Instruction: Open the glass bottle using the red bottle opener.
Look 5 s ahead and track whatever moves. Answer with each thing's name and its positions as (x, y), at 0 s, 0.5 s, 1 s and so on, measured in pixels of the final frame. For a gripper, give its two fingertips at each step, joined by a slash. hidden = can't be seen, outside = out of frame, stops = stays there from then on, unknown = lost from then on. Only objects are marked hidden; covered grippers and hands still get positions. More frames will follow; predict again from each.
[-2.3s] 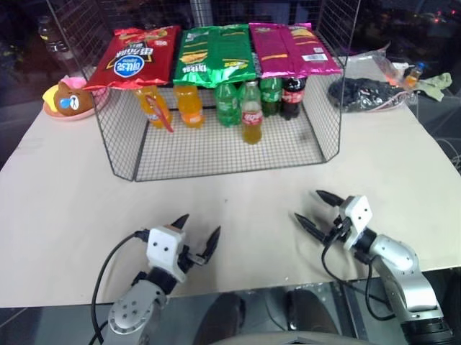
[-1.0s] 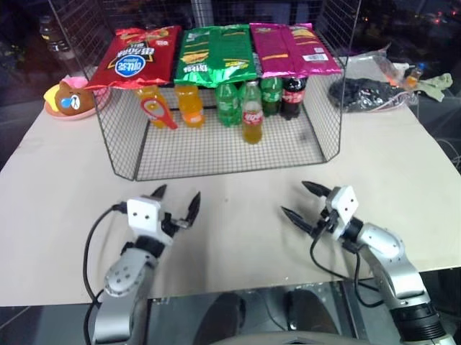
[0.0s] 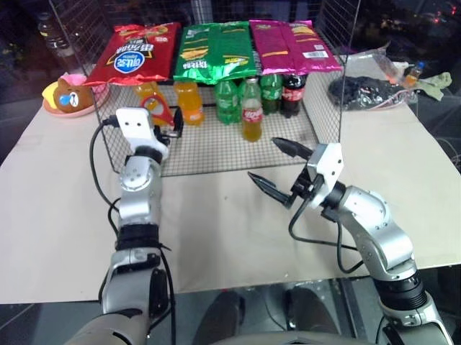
red bottle opener: (157, 110) (160, 108) (186, 115) (216, 125) (249, 162) (262, 188) (266, 196) (268, 197) (268, 195) (276, 183) (295, 163)
left gripper: (145, 108)/(179, 107) (151, 104)/(163, 103) (180, 112)/(186, 111) (213, 124)/(219, 122) (247, 158)/(253, 160) (262, 182)/(268, 185) (267, 188)/(272, 192) (269, 189)/(274, 193) (269, 186)/(274, 189) (258, 171)/(267, 176) (229, 148)/(251, 156)
right gripper: (272, 139)/(248, 172) (272, 139)/(248, 171) (272, 142)/(248, 172) (272, 145)/(248, 174) (274, 175)/(251, 197) (274, 196)/(261, 209) (275, 204)/(267, 213) (277, 208)/(265, 218) (275, 210)/(266, 218) (279, 200)/(272, 206) (293, 181)/(287, 184)

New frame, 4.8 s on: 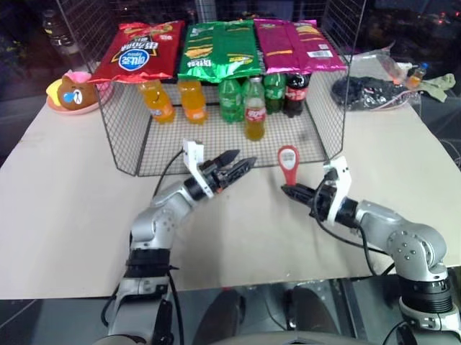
red bottle opener: (289, 165) (305, 159) (306, 153) (309, 150) (312, 146) (315, 142) (317, 138) (319, 136) (318, 135) (315, 134) (310, 133)
glass bottle with yellow drink: (253, 111) (253, 111) (253, 111) (253, 111) (253, 111) (255, 114) (257, 116) (251, 124) (234, 147) (227, 167) (230, 168)
red metal bottle cap: (253, 79) (253, 79) (253, 79) (253, 79) (253, 79) (255, 82) (257, 85) (250, 93) (227, 115) (219, 139) (224, 140)
left gripper: (240, 150)/(256, 158) (214, 144)/(242, 154) (221, 134)/(250, 141) (232, 122)/(262, 126) (241, 114)/(270, 116) (243, 114)/(270, 117) (245, 115)/(271, 118) (239, 120)/(265, 127) (222, 138)/(248, 150) (215, 154)/(241, 169) (217, 145)/(245, 166)
right gripper: (287, 184)/(281, 188) (302, 177)/(296, 180) (302, 171)/(297, 174) (304, 168)/(299, 171) (306, 165)/(301, 167) (309, 160)/(303, 163) (311, 156)/(306, 159) (313, 154)/(307, 156) (312, 153)/(307, 155) (309, 152)/(304, 154) (306, 151)/(300, 153)

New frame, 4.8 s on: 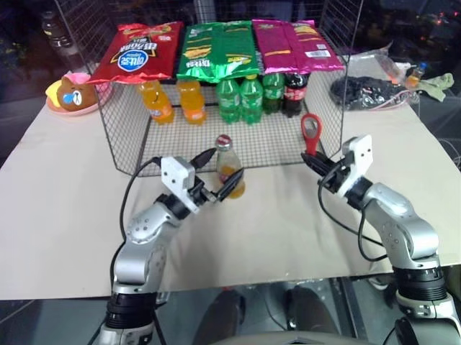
red bottle opener: (311, 134) (309, 132) (308, 133) (308, 132) (285, 138) (251, 139) (245, 139) (244, 136) (241, 130) (249, 110) (264, 114)
red metal bottle cap: (224, 140) (225, 140) (225, 139) (232, 137) (234, 136) (234, 136) (234, 136) (234, 136) (223, 148) hidden hidden
left gripper: (216, 148)/(243, 168) (218, 139)/(247, 163) (218, 138)/(249, 161) (225, 140)/(245, 155) (228, 141)/(242, 151) stops
right gripper: (306, 152)/(301, 154) (305, 150)/(299, 153) (304, 151)/(299, 154) (304, 150)/(298, 153) (288, 154)/(282, 157) (260, 145)/(255, 150) (257, 139)/(254, 146) (258, 130)/(258, 141) (257, 114)/(261, 130) (267, 93)/(270, 111) (272, 126)/(266, 132)

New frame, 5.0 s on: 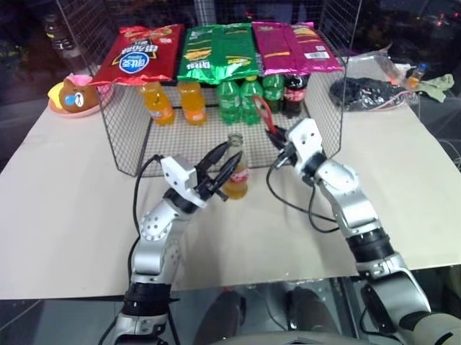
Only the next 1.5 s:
red bottle opener: (264, 114) (259, 126) (269, 150) (281, 176)
left gripper: (229, 142)/(243, 151) (223, 152)/(249, 166) (212, 170)/(238, 186) (198, 194)/(221, 209)
right gripper: (272, 126)/(266, 132) (266, 139)/(260, 144) (283, 162)/(274, 171) (307, 185)/(291, 200)

